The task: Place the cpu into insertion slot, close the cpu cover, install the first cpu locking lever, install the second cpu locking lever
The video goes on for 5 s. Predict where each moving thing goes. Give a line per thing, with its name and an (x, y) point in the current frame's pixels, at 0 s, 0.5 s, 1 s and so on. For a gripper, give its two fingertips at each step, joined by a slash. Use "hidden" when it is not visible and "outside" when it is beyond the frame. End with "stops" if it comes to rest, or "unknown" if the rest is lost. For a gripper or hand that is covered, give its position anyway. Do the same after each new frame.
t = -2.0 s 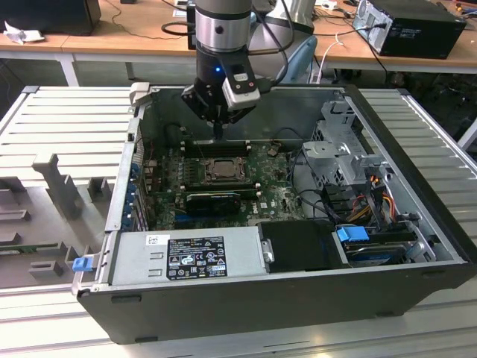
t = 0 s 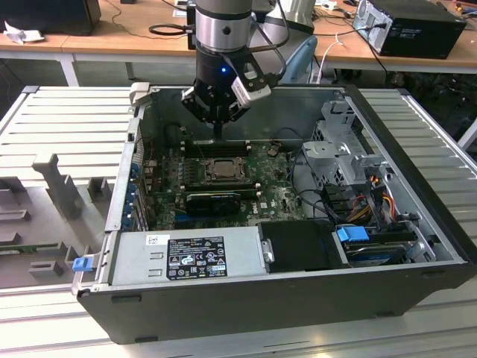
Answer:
gripper: (217, 139)/(217, 139) (216, 139)/(216, 139) (208, 141)/(208, 141) (196, 143)/(196, 143) (191, 147)/(190, 147) (189, 146)/(189, 146) (187, 143)/(187, 143) (188, 142)/(188, 142) stops

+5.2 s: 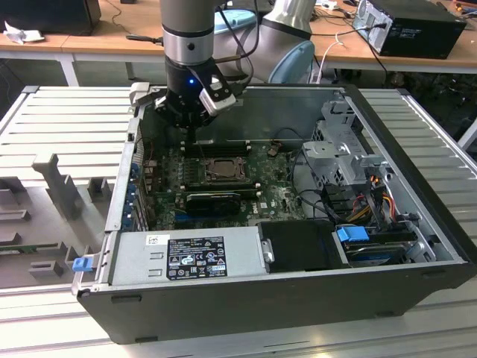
metal cpu locking lever: (200, 146) (206, 148) (213, 150) (219, 152) stops
gripper: (192, 142)/(192, 142) (196, 142)/(195, 142) (200, 142)/(200, 142) (206, 142)/(206, 142) (213, 142)/(213, 142) (219, 142)/(219, 142) (221, 139)/(220, 139) (222, 141)/(222, 141) (224, 145)/(224, 145) stops

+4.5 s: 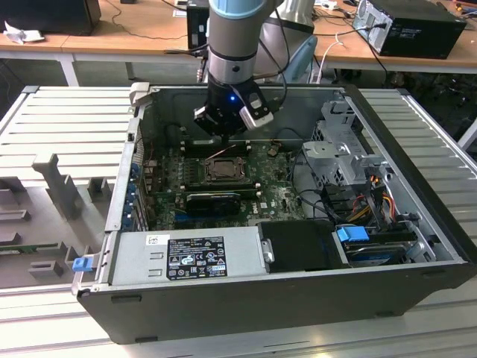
gripper: (224, 147)/(224, 147) (225, 149)/(225, 149) (228, 150)/(228, 150) (229, 152)/(229, 152) (231, 154)/(230, 154) stops

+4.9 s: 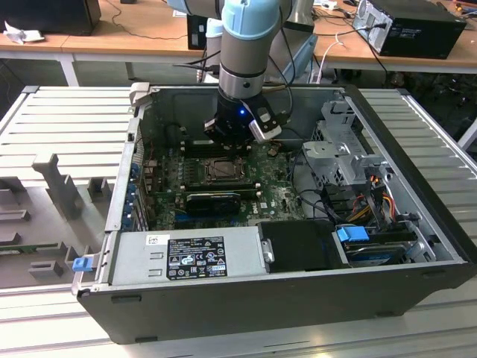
gripper: (232, 157)/(231, 157) (232, 158)/(232, 158) (232, 158)/(232, 158) (231, 154)/(231, 154) (228, 154)/(228, 154) (228, 154)/(228, 154) (227, 153)/(227, 153) (225, 153)/(224, 153) (223, 152)/(223, 152) (223, 148)/(223, 148) (223, 148)/(223, 148)

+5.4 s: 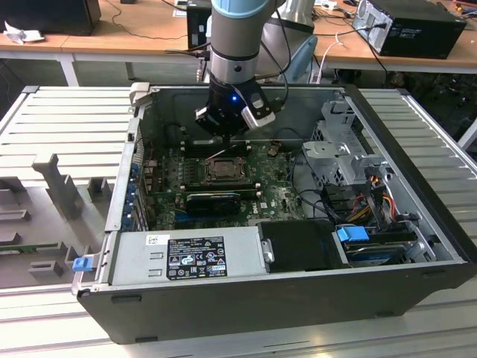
gripper: (225, 148)/(225, 148) (227, 148)/(226, 148) (230, 150)/(229, 150) (231, 152)/(230, 152) (231, 154)/(231, 154) stops

